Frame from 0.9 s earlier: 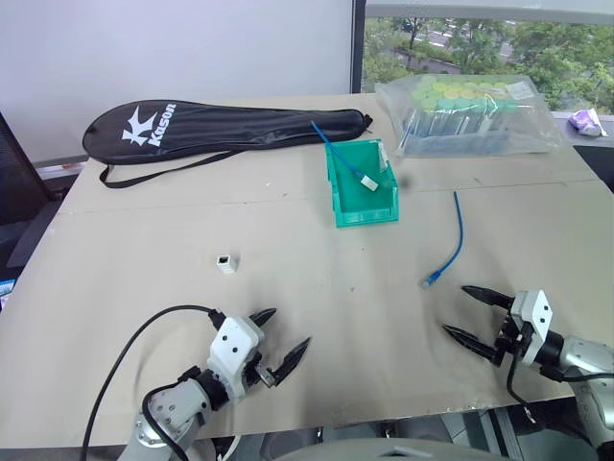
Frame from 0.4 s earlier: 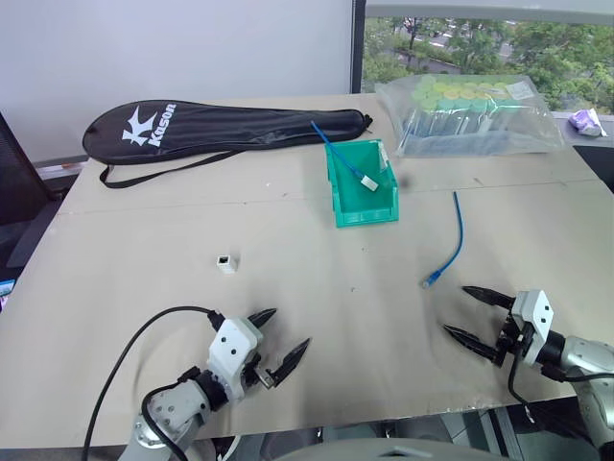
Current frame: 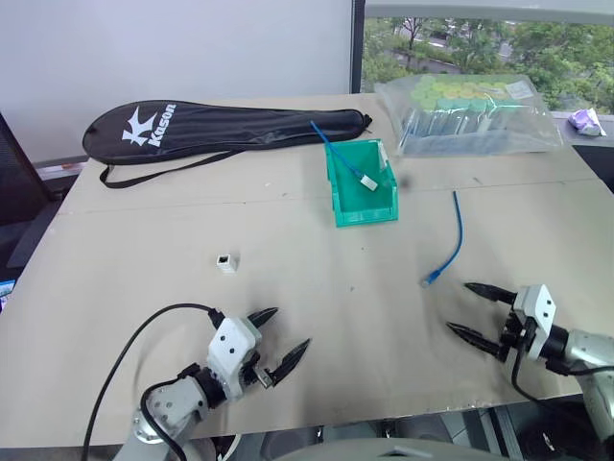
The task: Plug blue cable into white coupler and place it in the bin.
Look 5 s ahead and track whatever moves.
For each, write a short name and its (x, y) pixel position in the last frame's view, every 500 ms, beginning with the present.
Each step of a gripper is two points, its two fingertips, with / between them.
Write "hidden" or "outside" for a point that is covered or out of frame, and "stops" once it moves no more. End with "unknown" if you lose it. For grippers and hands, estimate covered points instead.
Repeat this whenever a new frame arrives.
blue network cable: (459, 244) (459, 244) (463, 252) (427, 251) (391, 247) (392, 250) (397, 250) (403, 249) (410, 248) (417, 246) (430, 236)
left gripper: (279, 308)/(311, 338) (300, 292)/(310, 347) (299, 293)/(306, 349) (292, 281)/(301, 333) (287, 266)/(300, 313) (311, 250)/(328, 284) (337, 243)/(347, 272) (354, 251)/(360, 271) (372, 260)/(374, 270) (378, 260)/(380, 265) (347, 229)/(360, 242)
right gripper: (464, 284)/(446, 323) (442, 253)/(443, 297) (428, 264)/(430, 283) (381, 262)/(383, 271) (354, 249)/(353, 267) (407, 242)/(393, 282) (430, 264)/(407, 296) (414, 261)/(398, 283) (399, 258)/(389, 271) (389, 251)/(384, 256) (397, 243)/(392, 248)

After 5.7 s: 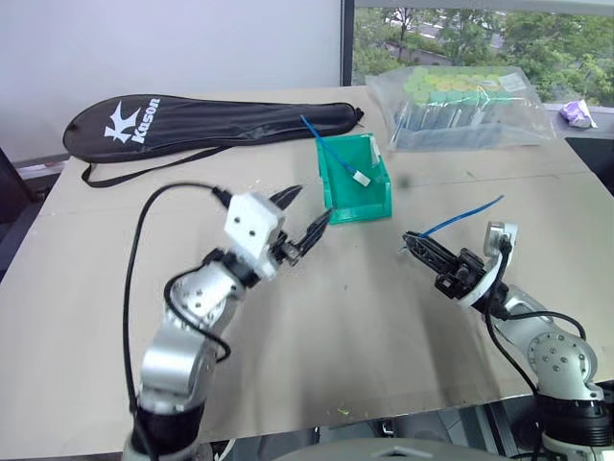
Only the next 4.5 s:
blue network cable: (448, 222) (446, 222) (446, 220) (430, 210) (409, 197) (402, 206) (397, 207) (388, 211) (388, 160) (386, 115)
white coupler: hidden (225, 263) (225, 263) (315, 257) (366, 273) (367, 276) (366, 279) (360, 280) (357, 230) (354, 186)
left gripper: (303, 185)/(332, 209) (224, 253)/(258, 257) (215, 257)/(243, 255) (312, 252)/(326, 261) (370, 267)/(375, 283) (371, 269)/(376, 284) (371, 271)/(375, 287) (365, 273)/(368, 287) (329, 230)/(345, 249) (298, 198)/(325, 220)
right gripper: (408, 231)/(403, 236) (405, 231)/(400, 236) (403, 230)/(398, 235) (383, 233)/(379, 240) (364, 243)/(361, 252) (361, 258)/(360, 268) (361, 263)/(361, 275) (354, 265)/(356, 276) (353, 210)/(351, 219) (351, 161)/(347, 169)

